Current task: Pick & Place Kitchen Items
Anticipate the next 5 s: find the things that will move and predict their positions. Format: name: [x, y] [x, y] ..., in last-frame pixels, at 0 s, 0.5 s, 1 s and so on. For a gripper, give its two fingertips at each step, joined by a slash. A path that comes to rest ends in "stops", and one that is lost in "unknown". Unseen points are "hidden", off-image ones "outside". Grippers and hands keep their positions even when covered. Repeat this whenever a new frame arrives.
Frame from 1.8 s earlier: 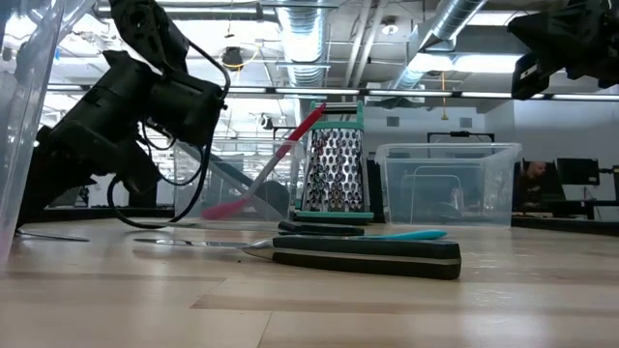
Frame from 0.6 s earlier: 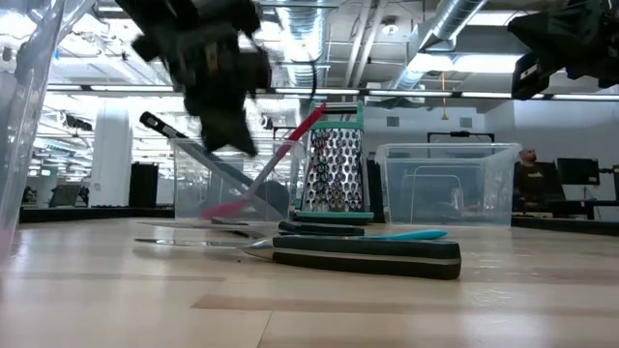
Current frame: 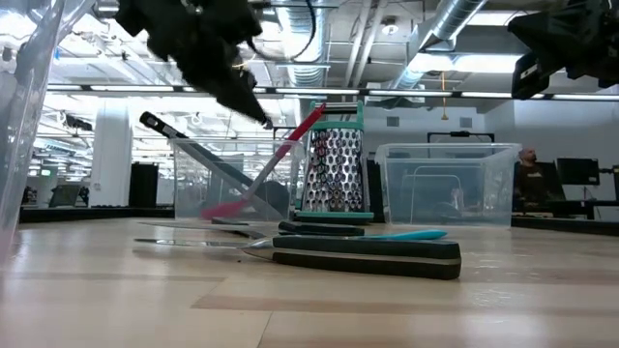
slim black-handled knife: [195, 224] [195, 224] [195, 224] [197, 224] [224, 227] [246, 227] [246, 230] [232, 234] [224, 236] stops
pointed black-handled knife: [292, 230] [292, 230] [292, 230] [294, 230] [316, 230] [357, 231] [375, 232] stops
robot's left gripper: [267, 119]/[258, 112] [255, 192]/[238, 194] [247, 220]/[231, 226] [237, 236]/[222, 239] [231, 235]/[228, 235] [249, 158]/[247, 157] [266, 60]/[266, 60] [258, 26]/[258, 26] outside outside outside
robot's right gripper: [510, 28]/[509, 28] [510, 28]/[510, 28] [510, 28]/[510, 28] [510, 28]/[510, 28] [510, 28]/[510, 28] [510, 28]/[510, 28] [510, 28]/[510, 28] [510, 28]/[510, 28] [512, 12]/[512, 12] outside [470, 38]/[470, 38]

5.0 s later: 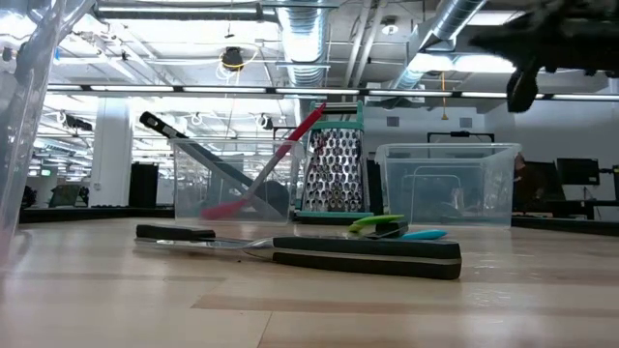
pointed black-handled knife: [375, 232] [375, 232] [375, 232] [379, 234] [434, 239] [474, 240] [470, 241] stops
green spatula: [373, 222] [373, 222] [373, 222] [369, 223] [372, 214] [366, 109] hidden hidden hidden hidden hidden
robot's right gripper: [470, 38]/[470, 38] [392, 112]/[392, 112] [349, 183]/[368, 184] [340, 230]/[367, 228] [345, 242]/[348, 242] [320, 122]/[320, 122] outside outside outside outside outside

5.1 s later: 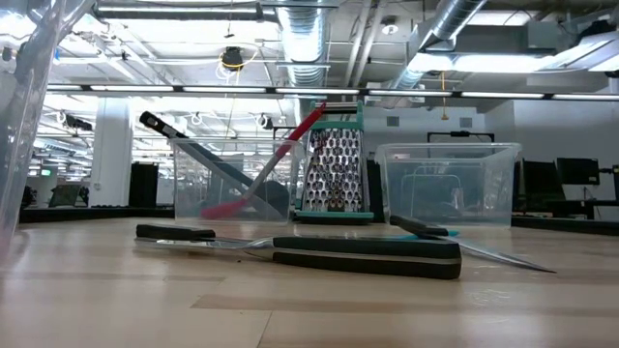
pointed black-handled knife: [466, 243] [466, 243] [466, 243] [467, 243] [470, 244] [472, 244] [461, 206] [430, 109] [411, 39] [429, 98] [430, 152]
clear plastic bin: [23, 121] [19, 112] [14, 102] [12, 97] stops
robot's right gripper: outside outside outside/[374, 28] [348, 130]/[381, 142] [406, 197]/[438, 190] [391, 229]/[423, 222] [399, 245]/[407, 244] [372, 165]/[379, 166] [378, 8]/[383, 13] [403, 80]/[407, 80] [409, 151]/[412, 150]

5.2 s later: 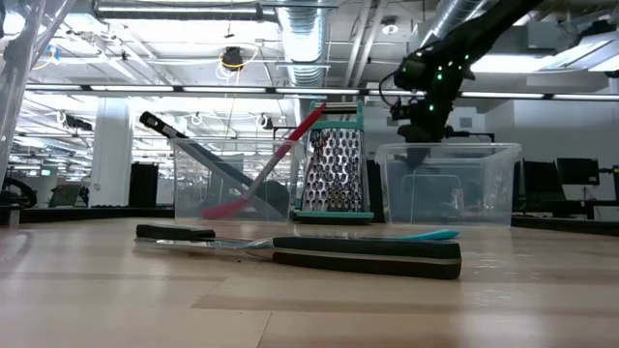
turquoise spatula: [412, 237] [412, 237] [412, 237] [412, 237] [412, 237] [406, 236] [389, 233] [355, 229] stops
robot's left gripper: outside outside outside outside outside outside outside outside [239, 36]/[232, 18] [323, 123]/[329, 114] [328, 217]/[336, 226]
robot's right gripper: [410, 166]/[412, 165] [411, 180]/[415, 178] [396, 100]/[404, 108] [430, 75]/[417, 92] [432, 231]/[402, 223] [440, 258]/[430, 255] [415, 225]/[415, 225] [377, 127]/[377, 128] [381, 61]/[381, 61] [399, 28]/[399, 29] [403, 23]/[402, 23]

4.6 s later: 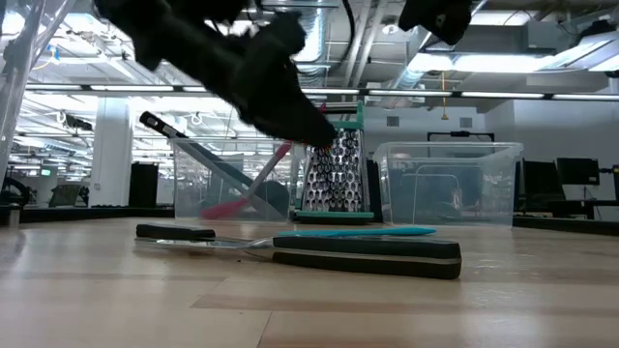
turquoise spatula: [356, 233] [356, 233] [360, 233] [361, 233] [361, 233] [361, 233] [362, 228] [334, 181] [258, 83] hidden hidden
robot's left gripper: [329, 140]/[337, 135] [326, 228]/[335, 239] [320, 254]/[323, 257] [323, 236]/[323, 236] [335, 168]/[336, 166] [310, 209]/[312, 221] [302, 257]/[303, 264] [302, 252]/[303, 254] [288, 140]/[289, 139] outside outside
robot's right gripper: [400, 27]/[400, 27] [403, 23]/[402, 23] [401, 20]/[401, 20] [397, 5]/[397, 5] outside outside outside outside outside outside outside

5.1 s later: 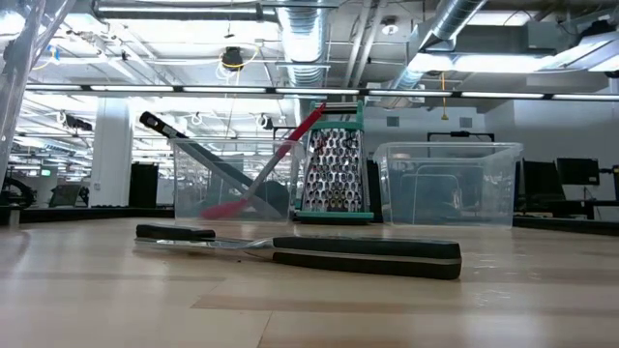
large black-handled knife: [309, 255] [309, 255] [309, 255] [309, 255] [309, 255] [309, 255] [309, 255] [309, 255] [308, 255] [308, 254] [320, 224]
clear plastic bin: [12, 97] [12, 97] [12, 97] [12, 97] [15, 102] [23, 112] [31, 123] stops
robot's right gripper: outside outside outside outside outside outside outside [372, 72]/[372, 100] [361, 192]/[355, 193] [379, 276]/[369, 265] [390, 259]/[387, 256]

